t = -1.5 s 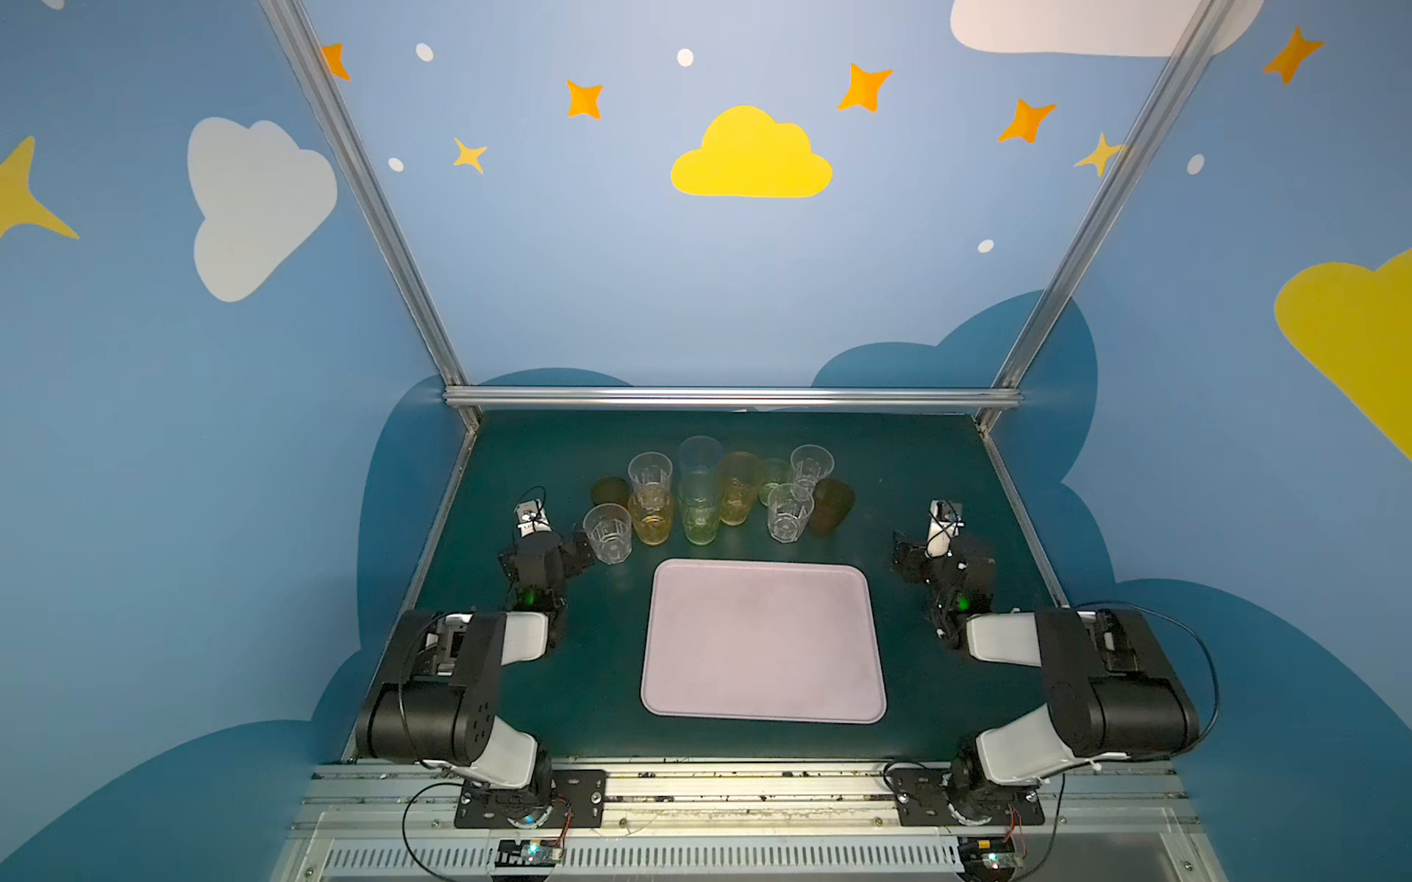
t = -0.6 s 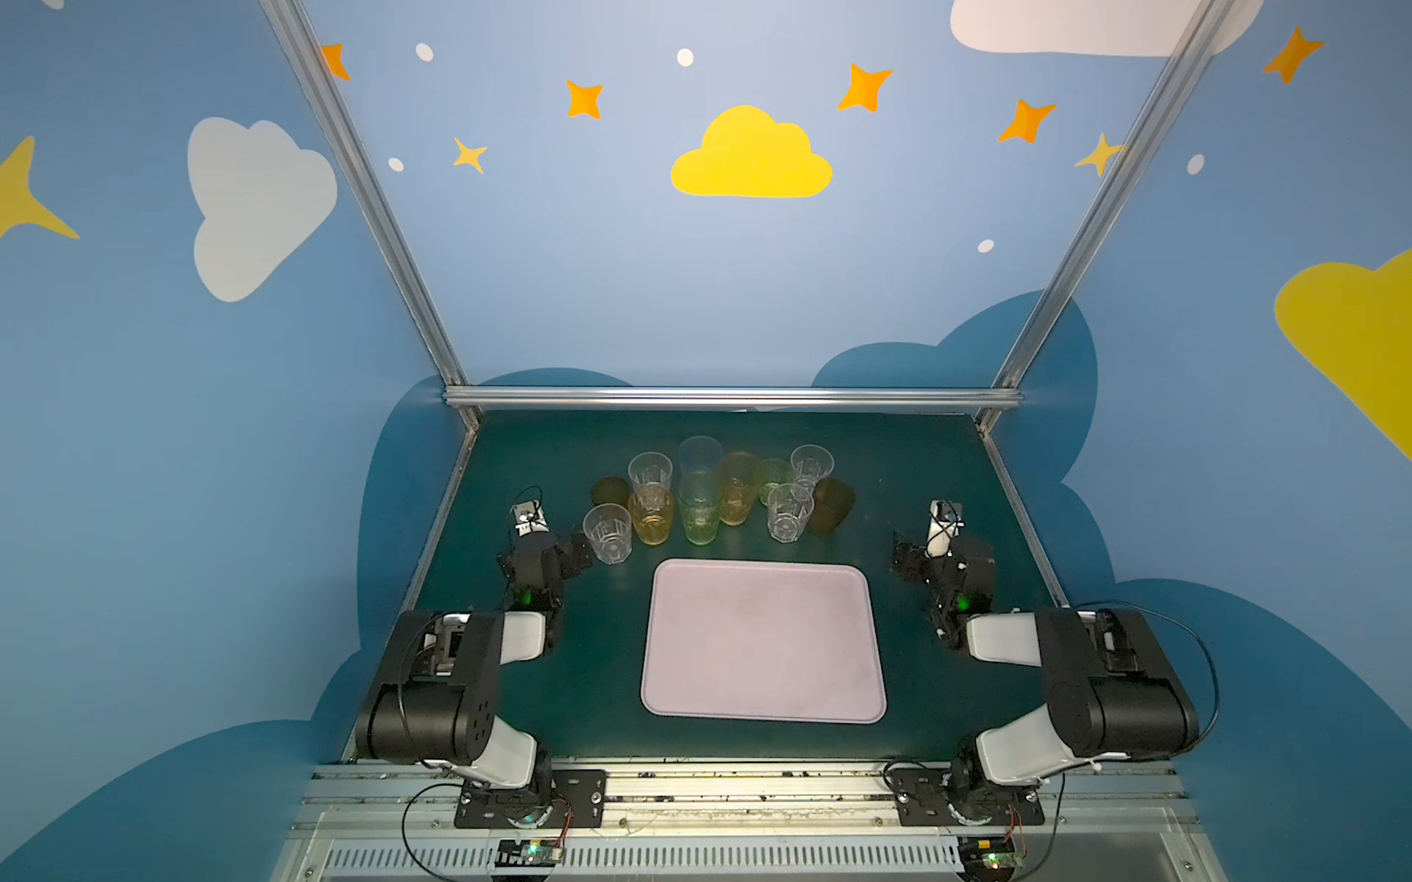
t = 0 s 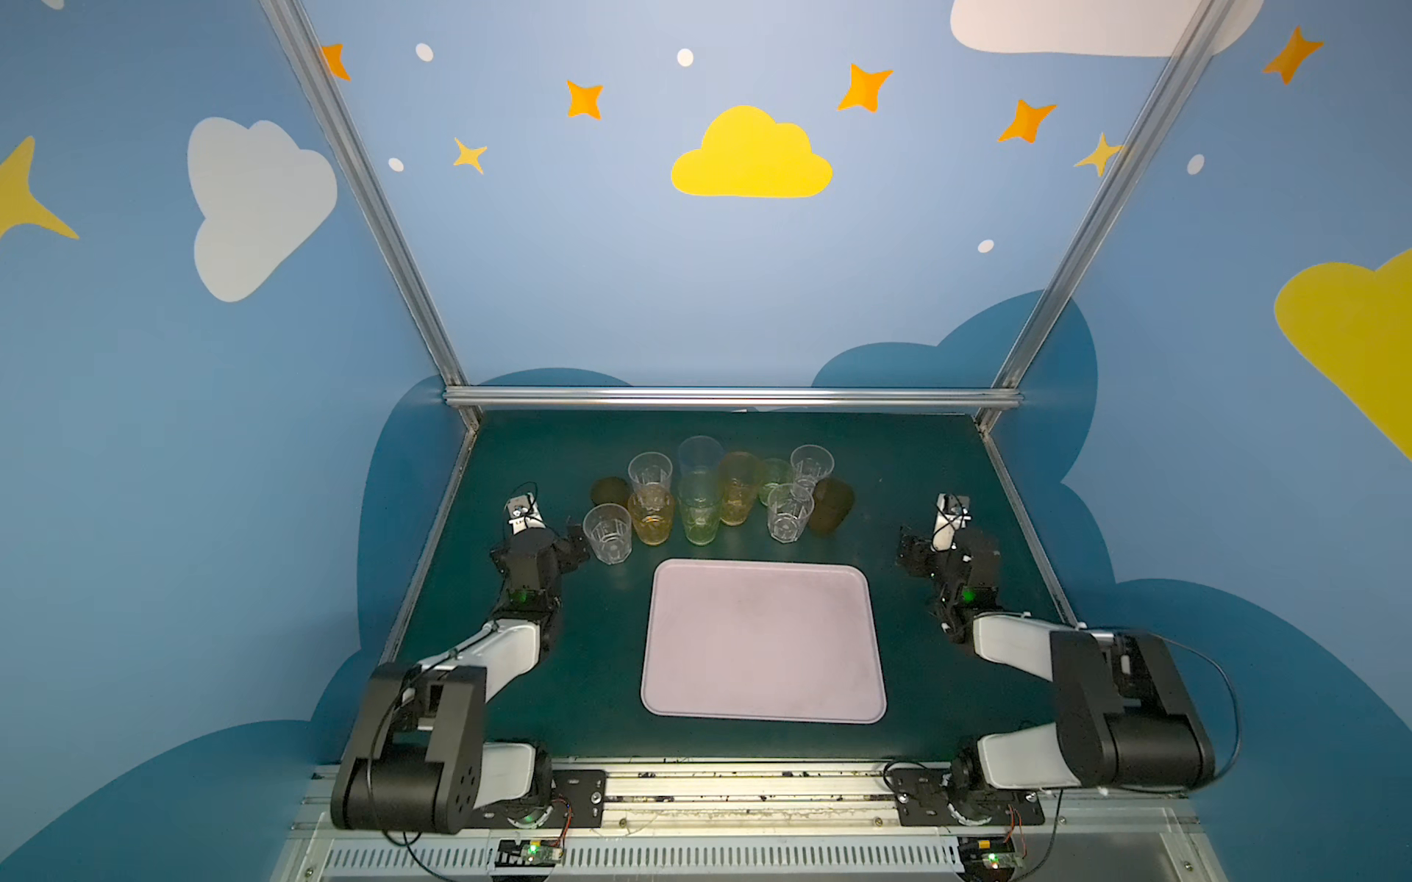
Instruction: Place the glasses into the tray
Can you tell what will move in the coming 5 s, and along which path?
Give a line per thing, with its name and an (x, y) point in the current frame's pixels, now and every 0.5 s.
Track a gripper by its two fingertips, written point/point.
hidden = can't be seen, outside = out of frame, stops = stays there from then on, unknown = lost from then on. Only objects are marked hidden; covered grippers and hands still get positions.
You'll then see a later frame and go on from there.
dark amber glass: (830, 507) (830, 507) (830, 507) (830, 507) (830, 507) (830, 507) (830, 507) (832, 508) (841, 519) (854, 542) (858, 633)
robot's left gripper: (519, 534)/(573, 523) (519, 527)/(578, 512) (565, 562)/(623, 549) (573, 587)/(628, 576) (577, 590)/(632, 580) (578, 591)/(633, 581) (576, 593)/(630, 582) (575, 594)/(629, 583) (574, 595)/(628, 584) (581, 597)/(635, 587) (594, 597)/(646, 587)
robot's right gripper: (905, 527)/(952, 530) (924, 499)/(972, 513) (897, 522)/(936, 547) (879, 515)/(893, 526) (860, 495)/(870, 503) (848, 497)/(856, 503) (849, 502)/(854, 505) (853, 510)/(853, 510) (868, 517)/(868, 517) (883, 546)/(883, 546) (886, 632)/(886, 632)

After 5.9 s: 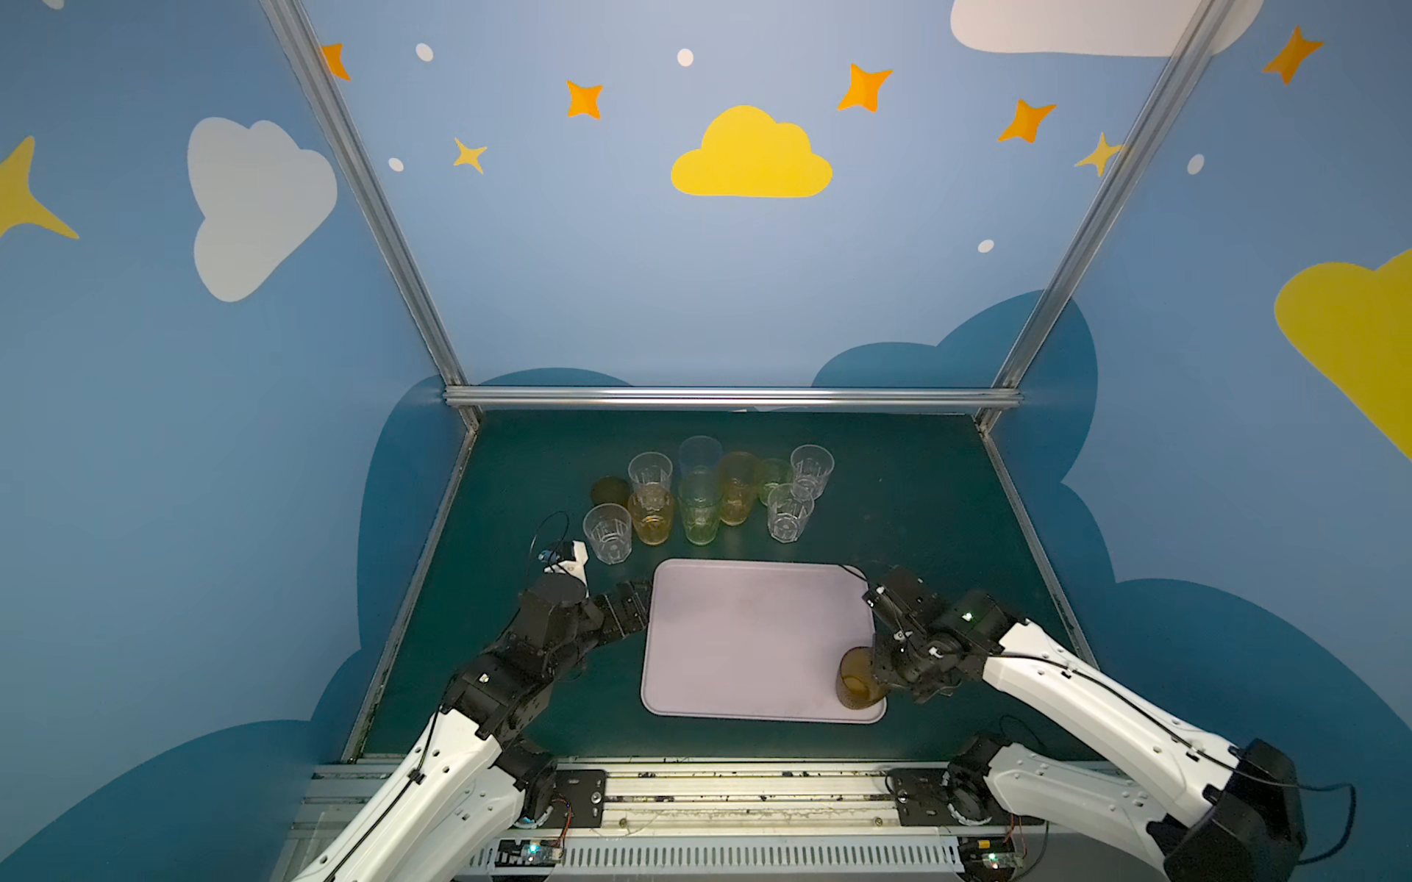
robot's left gripper: (602, 600)/(652, 589) (594, 601)/(646, 590) (589, 586)/(644, 573) (538, 581)/(596, 559) (515, 590)/(570, 561) (505, 591)/(559, 561) (504, 590)/(556, 561) (532, 559)/(568, 541) (556, 548)/(588, 534) (567, 545)/(591, 536) (572, 542)/(590, 535)
robot's right gripper: (882, 675)/(894, 678) (860, 645)/(911, 656) (842, 584)/(890, 596) (834, 564)/(880, 576) (832, 533)/(875, 549) stops

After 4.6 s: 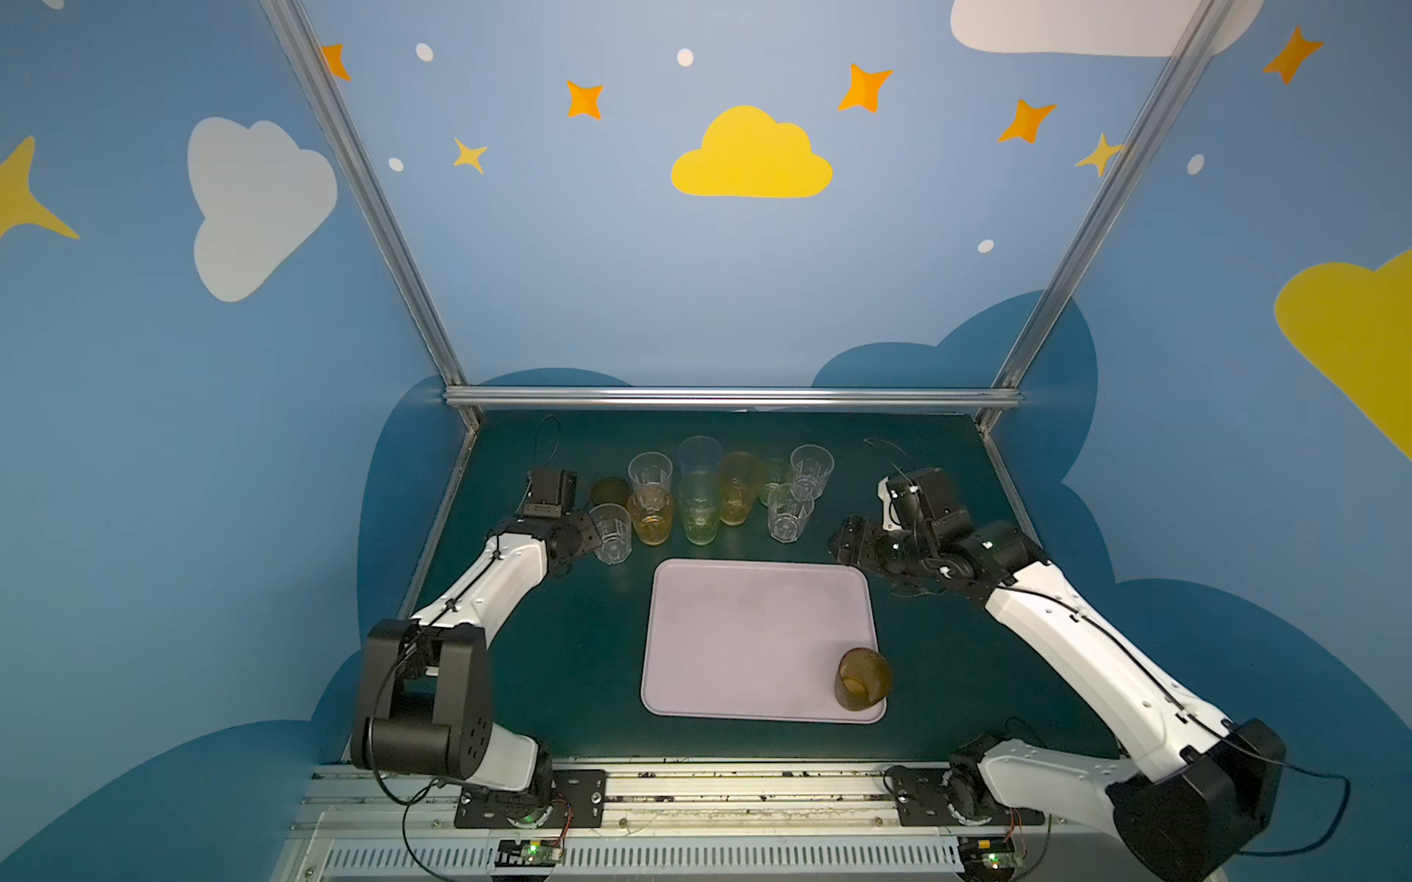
clear faceted glass: (609, 534) (609, 534) (609, 538) (609, 538) (609, 538) (612, 539) (619, 530) (663, 554) (684, 609) (670, 643) (666, 661)
robot's left gripper: (569, 543)/(591, 535) (573, 542)/(590, 535) (572, 541)/(587, 536) (573, 541)/(587, 536) (580, 544)/(590, 540) (591, 546)/(593, 545) (597, 534)/(599, 534) (641, 556)/(642, 556) (667, 608)/(668, 608) (648, 644)/(650, 645) (642, 661)/(644, 662)
robot's right gripper: (831, 542)/(875, 556) (832, 542)/(876, 557) (830, 543)/(873, 559) (831, 543)/(874, 560) (834, 547)/(877, 564) (837, 551)/(880, 569) (841, 556)/(882, 575) (853, 580)/(891, 600) stops

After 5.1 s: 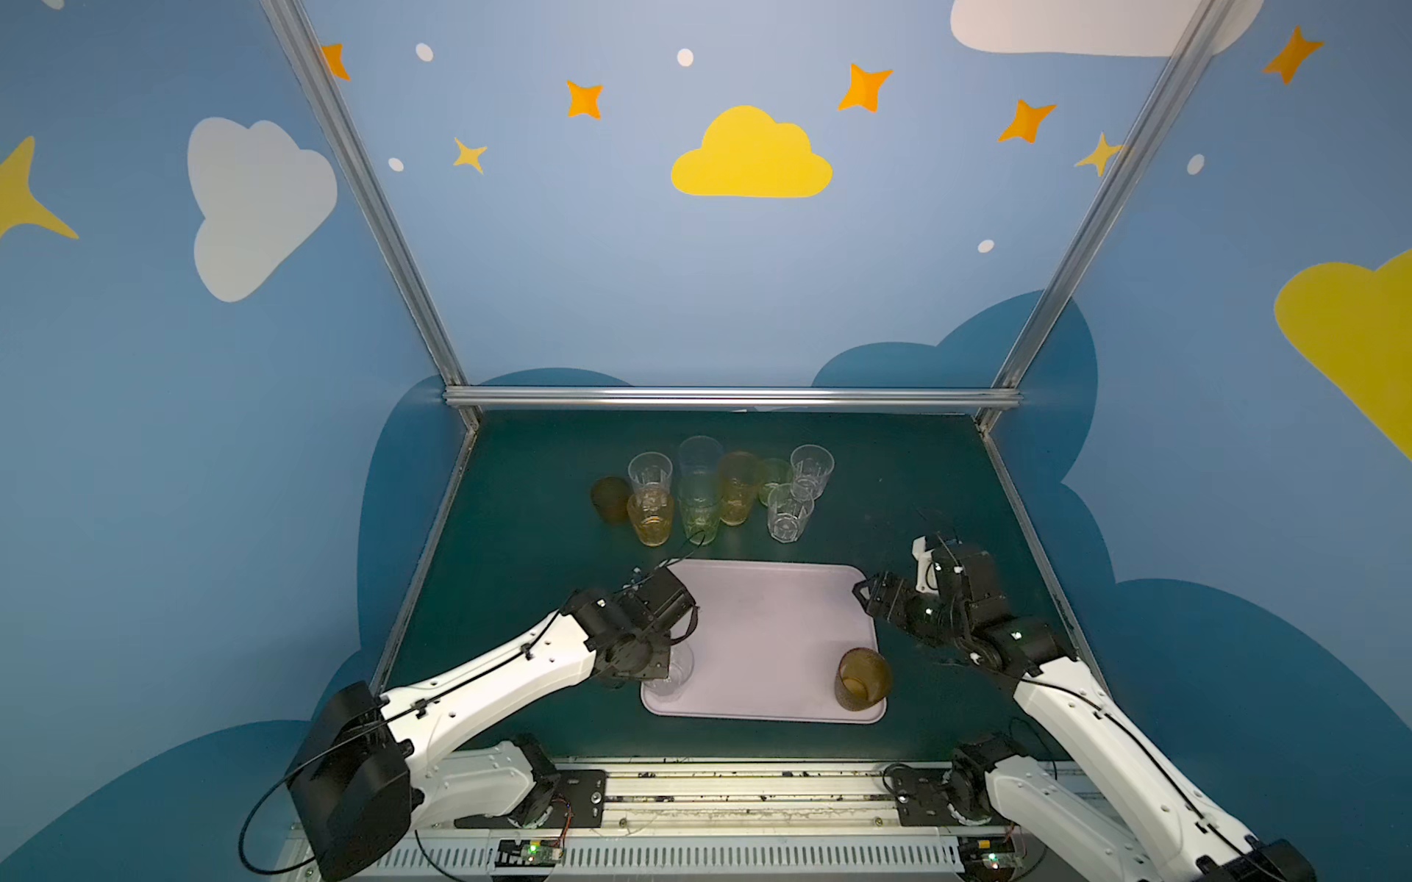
clear faceted glass: (788, 514) (788, 514) (788, 514) (788, 514) (788, 514) (788, 515) (791, 520) (798, 527) (808, 527) (814, 546) (817, 564)
robot's left gripper: (640, 662)/(648, 663) (619, 646)/(678, 655) (626, 601)/(684, 604) (649, 581)/(702, 584) (653, 581)/(706, 585) (656, 580)/(708, 586) (653, 584)/(705, 589) (651, 580)/(704, 586) (653, 580)/(705, 586) (658, 584)/(709, 588) (673, 584)/(722, 584)
robot's right gripper: (857, 588)/(894, 606) (856, 588)/(893, 607) (849, 567)/(885, 587) (826, 529)/(853, 546) (806, 500)/(820, 509) (806, 511)/(813, 515) (814, 519)/(814, 519) (823, 527)/(823, 527) (835, 527)/(835, 527) (840, 543)/(840, 543) (848, 563)/(848, 563)

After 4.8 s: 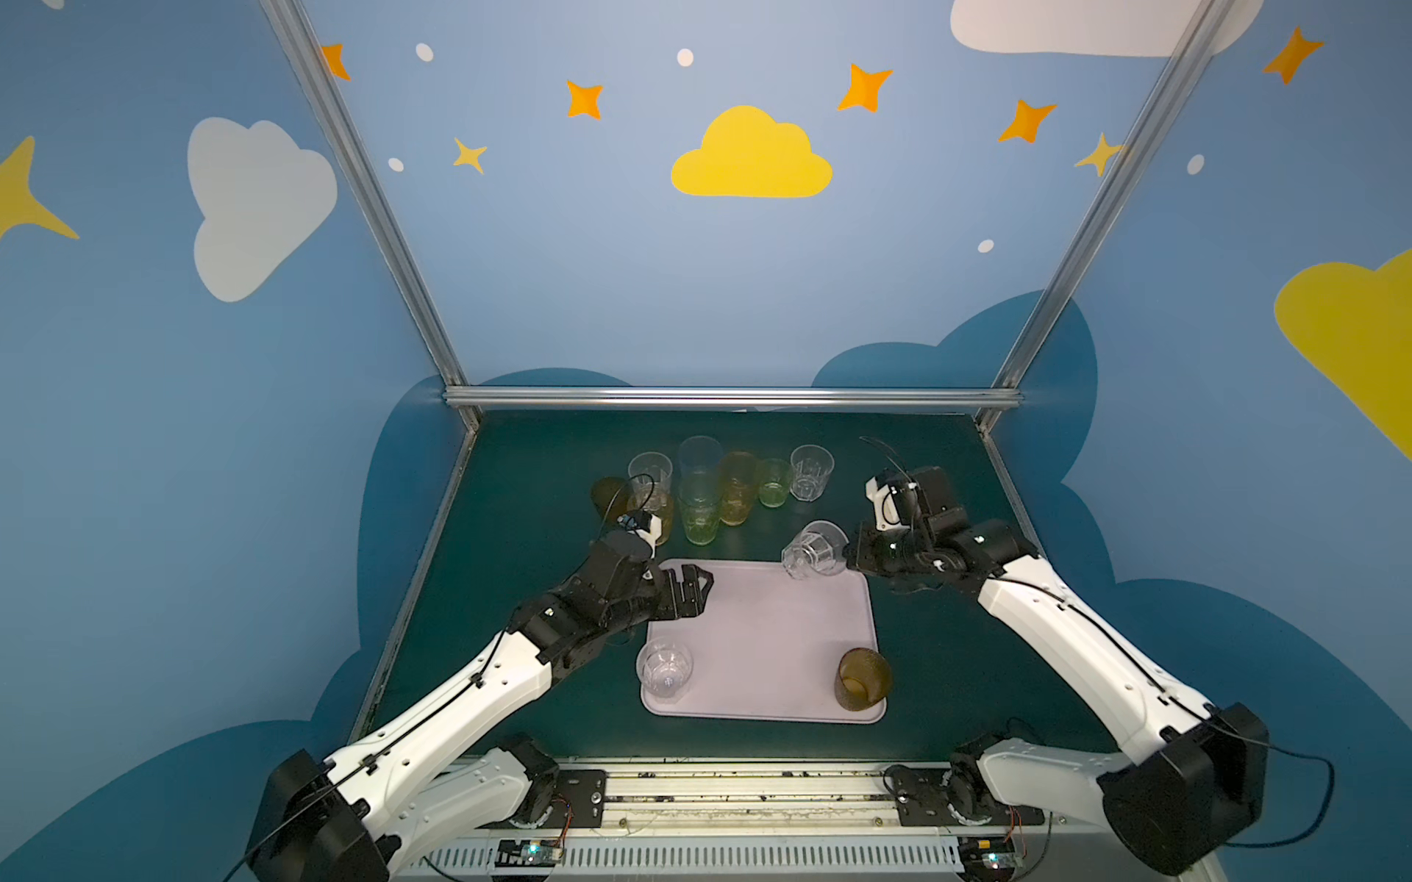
clear faceted glass: (816, 551) (817, 585) (808, 624) (803, 655) (799, 677) stops
robot's right gripper: (844, 551)/(844, 551) (846, 582)/(846, 582) (835, 620)/(835, 620) (827, 647)/(827, 647) (822, 666)/(822, 665) (823, 669)/(823, 669) (822, 669)/(822, 669) (809, 662)/(827, 659) (792, 612)/(821, 611) (806, 551)/(840, 555) (816, 517)/(846, 529)

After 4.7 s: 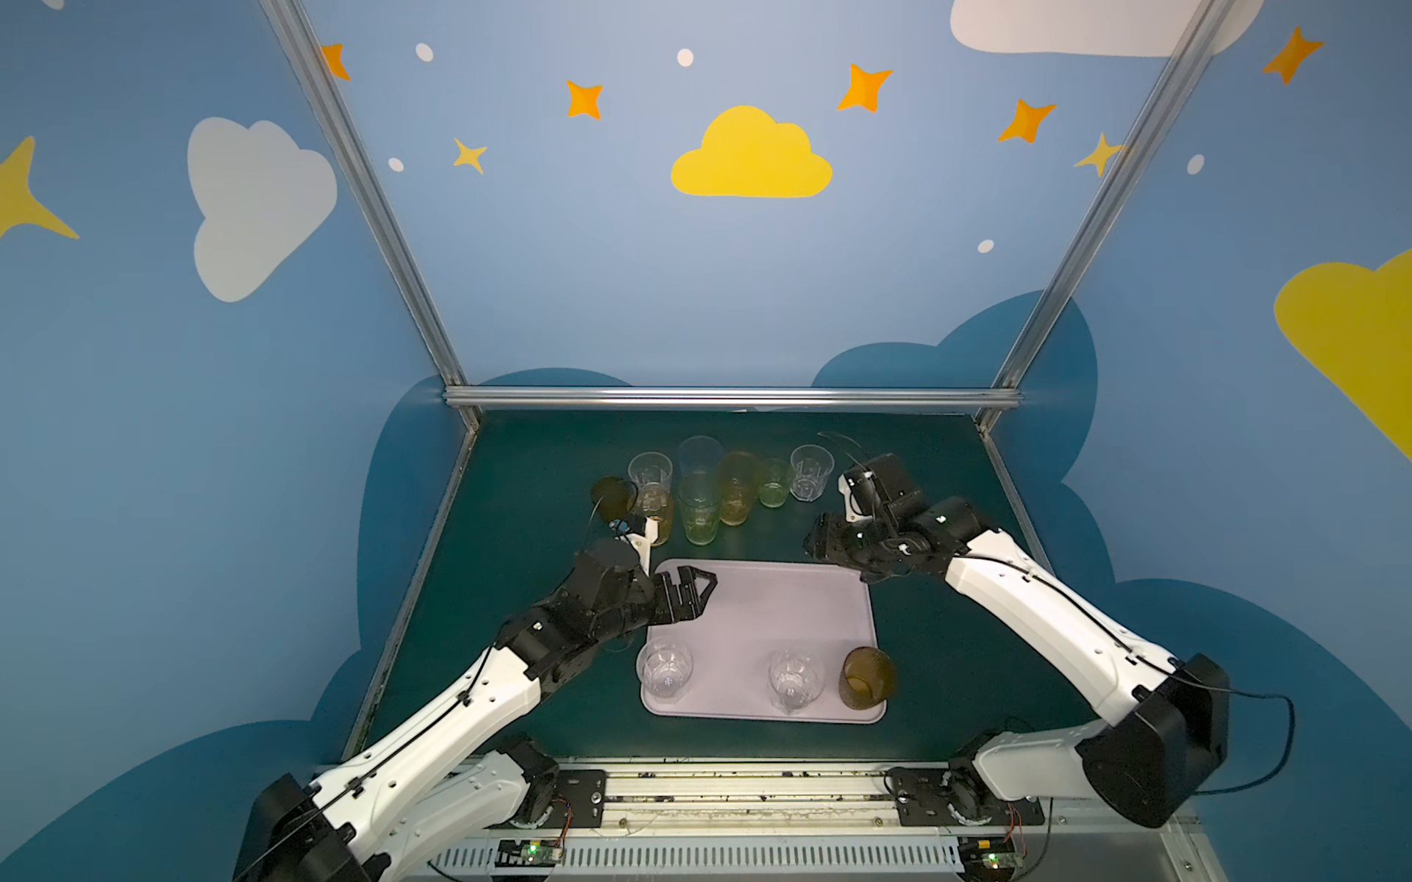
clear faceted glass: (810, 472) (810, 472) (810, 472) (810, 472) (810, 472) (810, 473) (815, 475) (822, 478) (844, 501) (870, 536) (880, 571)
robot's right gripper: (805, 543)/(837, 550) (826, 501)/(854, 515) (831, 463)/(849, 473) (825, 467)/(838, 474) (826, 467)/(835, 472) (828, 469)/(834, 473) (836, 472)/(837, 473) (842, 478)/(843, 478) (872, 493)/(872, 493) (898, 541)/(899, 541) (909, 575)/(909, 575)

